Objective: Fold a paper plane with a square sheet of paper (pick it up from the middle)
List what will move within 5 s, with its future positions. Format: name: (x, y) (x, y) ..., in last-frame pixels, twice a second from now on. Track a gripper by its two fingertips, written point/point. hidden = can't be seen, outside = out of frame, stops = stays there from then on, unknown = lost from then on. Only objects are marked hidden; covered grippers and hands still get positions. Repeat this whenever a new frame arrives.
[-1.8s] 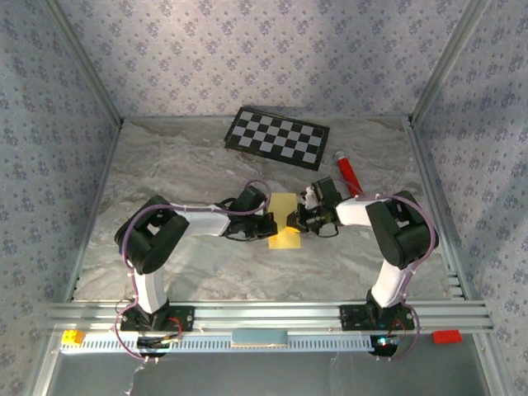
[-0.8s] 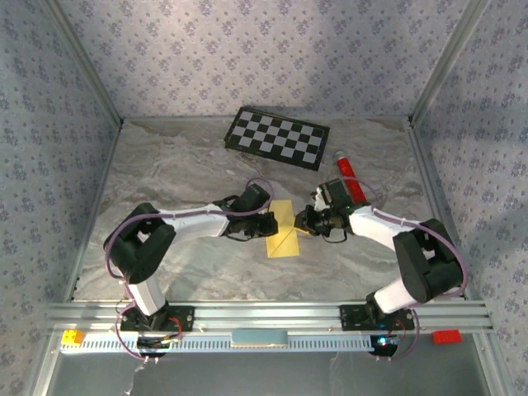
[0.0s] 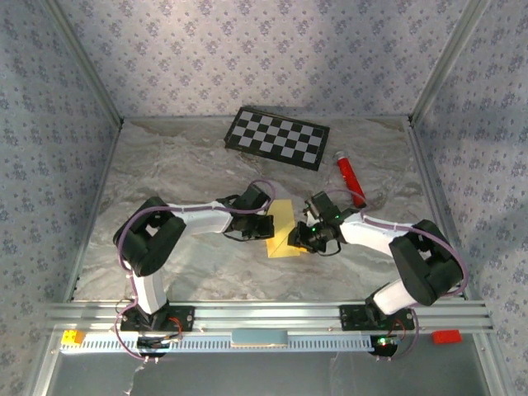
yellow paper sheet: (281, 229) (281, 227) (280, 225) (280, 226) (280, 226) (280, 225) (285, 218) (296, 208) (310, 209) (304, 214) (281, 221)
robot's left gripper: (271, 235)/(271, 235) (271, 235)/(271, 235) (271, 235)/(271, 235) (271, 235)/(271, 235) (272, 235)/(272, 235) (268, 235)/(273, 234) (260, 219)/(268, 218) (232, 224)/(241, 222) (222, 223)/(231, 220) (204, 226)/(214, 221) (193, 229)/(203, 223)
robot's right gripper: (290, 244)/(296, 247) (285, 241)/(295, 245) (281, 230)/(290, 235) (282, 221)/(289, 226) (285, 222)/(288, 224) (286, 223)/(286, 223) (291, 217)/(291, 217) (299, 205)/(299, 205) (314, 209)/(314, 209) (312, 207)/(312, 207) (275, 223)/(276, 223)

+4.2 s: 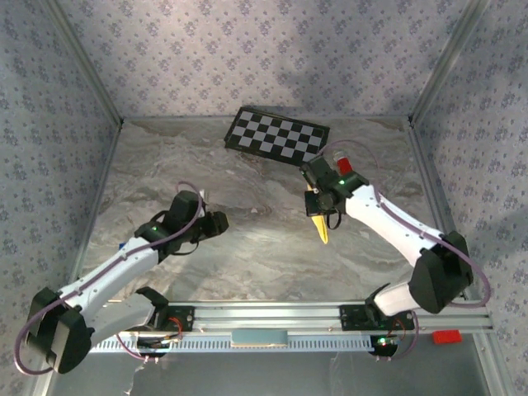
yellow paper sheet: (317, 210) (295, 217) (273, 224) stops
robot's left gripper: (216, 224)/(225, 221) (200, 227)/(209, 221) (193, 229)/(203, 223) (203, 233)/(213, 227) (224, 228)/(233, 223) (239, 226)/(247, 221) (252, 225)/(258, 220) stops
robot's right gripper: (319, 206)/(319, 206) (298, 215)/(298, 215) (261, 226)/(267, 224) (266, 213)/(272, 213) (278, 221)/(279, 221) (279, 225)/(279, 226) stops

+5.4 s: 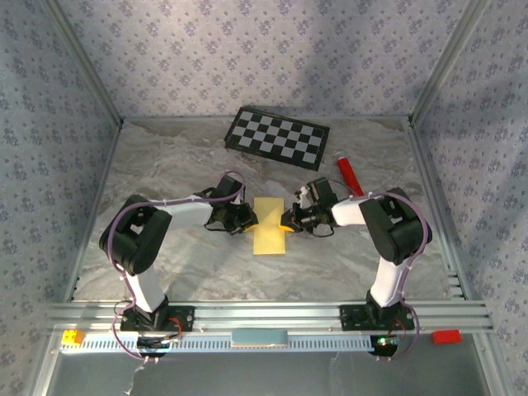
yellow paper sheet: (269, 226) (269, 226) (269, 226) (269, 226) (269, 226) (270, 227) (268, 226) (264, 226) (261, 228) stops
robot's left gripper: (254, 226)/(256, 225) (254, 227)/(256, 225) (255, 225)/(258, 224) (255, 226)/(258, 224) (255, 226)/(257, 225) (255, 228)/(256, 227) (254, 226)/(254, 226) (249, 226)/(249, 226) (245, 225)/(245, 225) stops
robot's right gripper: (279, 226)/(280, 226) (279, 226)/(280, 226) (279, 226)/(280, 226) (279, 225)/(280, 226) (279, 225)/(280, 226) (279, 225)/(280, 226) (277, 222)/(282, 225) (265, 228)/(273, 226) (247, 258)/(254, 244) (250, 255)/(256, 243) (251, 250)/(255, 243)

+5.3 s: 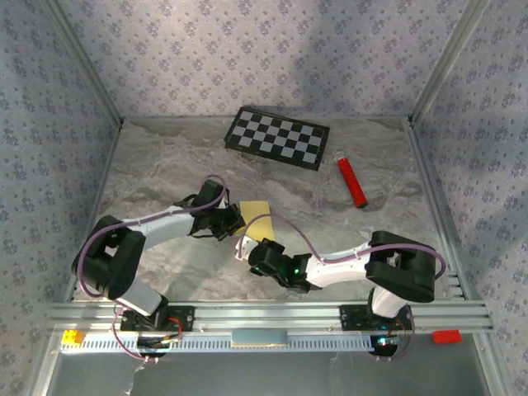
robot's left gripper: (244, 227)/(244, 227) (238, 227)/(243, 224) (229, 219)/(233, 215) (245, 208)/(246, 206) (259, 220)/(260, 220) stops
robot's right gripper: (253, 247)/(254, 245) (256, 244)/(256, 244) (253, 245)/(253, 245) (247, 251)/(247, 251) (254, 251)/(254, 251) (262, 244)/(262, 244) (267, 243)/(267, 243) stops

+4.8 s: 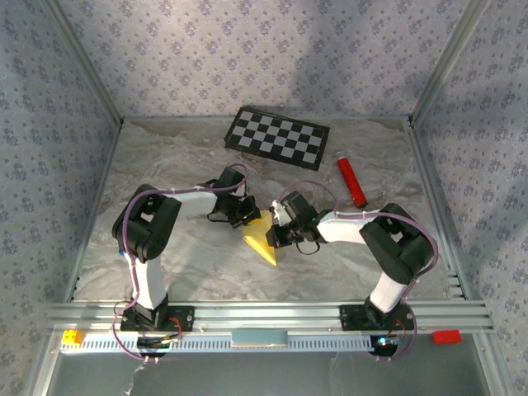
robot's left gripper: (259, 220)/(260, 220) (260, 220)/(260, 220) (256, 215)/(260, 212) (251, 224)/(251, 224) (262, 234)/(262, 234) (260, 238)/(260, 238) stops
robot's right gripper: (267, 241)/(268, 241) (268, 241)/(268, 241) (268, 241)/(268, 241) (268, 240)/(268, 240) (268, 239)/(268, 239) (268, 239)/(268, 239) (268, 239)/(268, 239) (268, 239)/(268, 239) (267, 235)/(270, 235) (257, 252)/(257, 252) (261, 251)/(261, 251)

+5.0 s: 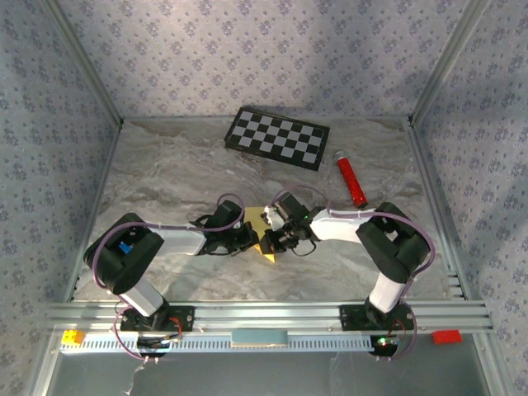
robot's left gripper: (258, 242)/(258, 242) (258, 242)/(258, 242) (259, 242)/(259, 242) (259, 242)/(259, 242) (258, 242)/(258, 242) (259, 242)/(259, 242) (258, 241)/(258, 241) (261, 239)/(261, 239) (255, 240)/(255, 240) (237, 231)/(237, 231) (245, 232)/(245, 232)
robot's right gripper: (261, 252)/(261, 252) (264, 259)/(264, 259) (266, 262)/(266, 262) (272, 264)/(272, 264) (268, 256)/(268, 256) (269, 251)/(269, 251) stops

